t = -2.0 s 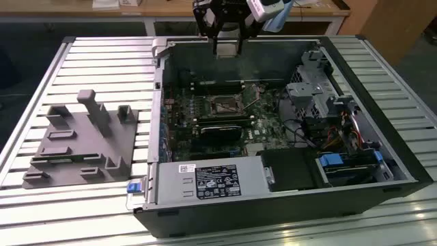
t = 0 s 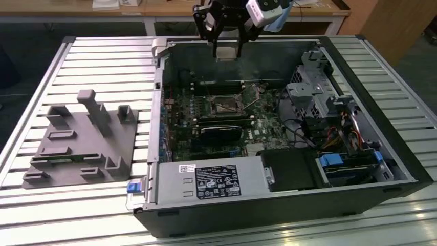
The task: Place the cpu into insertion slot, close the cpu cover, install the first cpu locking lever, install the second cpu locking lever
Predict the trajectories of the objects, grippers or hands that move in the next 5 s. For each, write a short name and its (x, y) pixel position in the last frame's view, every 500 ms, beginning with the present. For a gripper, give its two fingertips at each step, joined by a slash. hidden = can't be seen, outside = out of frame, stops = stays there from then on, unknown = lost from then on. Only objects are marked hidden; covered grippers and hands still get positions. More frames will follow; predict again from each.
silver CPU chip: (226, 53) (226, 55) (226, 56) (226, 57) (226, 58) (226, 58) (225, 59) (225, 61) stops
gripper: (236, 62)/(216, 63) (235, 63)/(216, 63) (235, 64)/(216, 65) (235, 65)/(216, 66) (235, 66)/(216, 66) (235, 67)/(216, 67) (235, 68)/(216, 68) stops

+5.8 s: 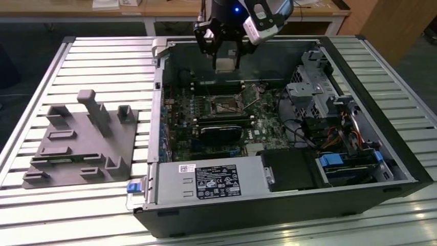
silver CPU chip: (225, 65) (225, 66) (225, 67) (225, 67) (225, 69) (225, 71) (225, 73) (225, 76) (225, 77) stops
gripper: (234, 73)/(215, 73) (234, 74)/(215, 74) (234, 74)/(215, 74) (234, 75)/(215, 75) (234, 76)/(215, 76) (234, 78)/(215, 78) (233, 80)/(215, 81) (233, 82)/(215, 83) (233, 84)/(216, 84) stops

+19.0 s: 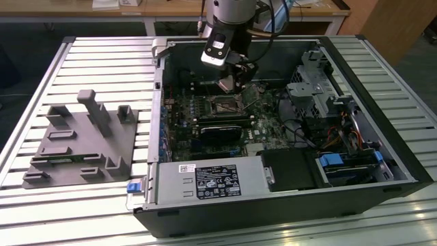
silver CPU chip: (227, 84) (227, 84) (227, 84) (228, 84) (228, 85) (228, 85) (228, 86) (228, 87) (228, 89) (228, 91) (228, 94)
gripper: (236, 95)/(225, 85) (236, 96)/(225, 85) (236, 96)/(225, 85) (236, 96)/(226, 85) (236, 96)/(226, 85) (235, 97)/(227, 85) (235, 99)/(227, 87) (234, 100)/(228, 88) (234, 102)/(229, 89) (233, 104)/(229, 91) (233, 106)/(229, 93)

